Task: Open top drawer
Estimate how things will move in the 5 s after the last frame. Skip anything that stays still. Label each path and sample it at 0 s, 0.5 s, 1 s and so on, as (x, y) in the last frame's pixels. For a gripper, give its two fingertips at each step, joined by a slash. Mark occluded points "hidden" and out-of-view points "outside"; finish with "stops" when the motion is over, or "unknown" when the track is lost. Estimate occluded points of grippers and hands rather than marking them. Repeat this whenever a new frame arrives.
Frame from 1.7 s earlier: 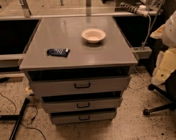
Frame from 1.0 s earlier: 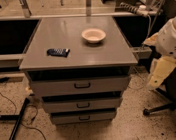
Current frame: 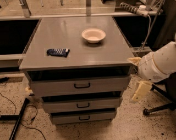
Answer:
robot gripper with yellow fingers: (127, 60)/(132, 102) (127, 57)/(130, 98) (124, 57)/(127, 99) (116, 64)/(119, 102) (111, 68)/(114, 103) (109, 68)/(112, 102) (108, 68)/(110, 101) (107, 69)/(110, 100) (107, 71)/(109, 101) (106, 74)/(107, 95) (106, 76)/(106, 87)

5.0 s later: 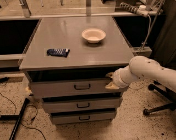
gray drawer with black handle: (80, 82) (80, 84) (80, 86) (80, 86) (80, 86) (80, 87) (80, 89) (80, 90) stops
robot gripper with yellow fingers: (106, 76)/(106, 87) (106, 78)/(106, 87) (106, 80)/(106, 88) (106, 80)/(106, 88) (106, 80)/(106, 88) (109, 82)/(109, 91) (111, 84)/(111, 93) (111, 86)/(111, 94) (111, 89)/(111, 96) (110, 88)/(110, 98) (109, 87)/(110, 100)

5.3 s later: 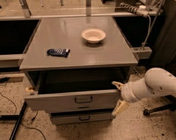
gray drawer with black handle: (80, 91) (80, 92) (80, 94) (80, 96) (80, 98) (80, 98) (80, 97) (80, 99) (81, 101) (81, 103) (81, 105)
robot gripper with yellow fingers: (112, 83)/(113, 114) (112, 86)/(113, 111) (111, 93)/(112, 103) (112, 98)/(113, 108) (114, 102)/(115, 112) (113, 101)/(115, 111) (115, 97)/(115, 116) (116, 100)/(116, 117) (117, 108)/(119, 119) (118, 111)/(120, 123) (119, 114)/(121, 126)

